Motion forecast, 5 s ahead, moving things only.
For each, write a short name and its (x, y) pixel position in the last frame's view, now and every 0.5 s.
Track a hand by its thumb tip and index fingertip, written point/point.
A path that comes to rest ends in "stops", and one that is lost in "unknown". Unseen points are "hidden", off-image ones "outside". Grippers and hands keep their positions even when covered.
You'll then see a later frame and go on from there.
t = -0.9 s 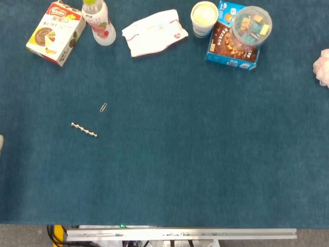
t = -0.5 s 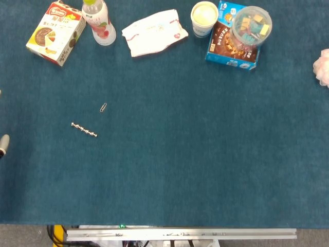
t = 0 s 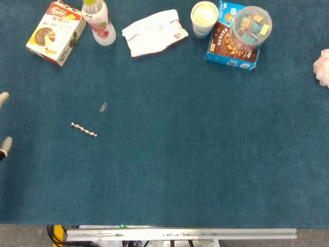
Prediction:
left robot hand: (10, 138)/(7, 94) (22, 139)/(31, 102) (44, 137)/(53, 118) (50, 133)/(57, 119) (61, 130)/(65, 120) (70, 131)/(74, 122) (79, 135)/(82, 125) (85, 139)/(88, 130) (87, 139)/(90, 131) (89, 138)/(91, 131) (91, 137)/(92, 132)

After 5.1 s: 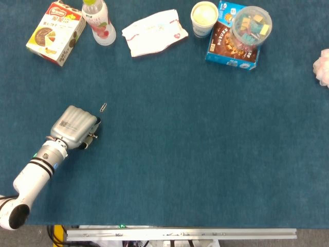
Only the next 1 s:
silver beaded metal rod: (84, 131) (87, 129) (99, 125)
left robot hand: (91, 136)/(92, 133) (95, 134)/(96, 130) (108, 129)/(109, 125)

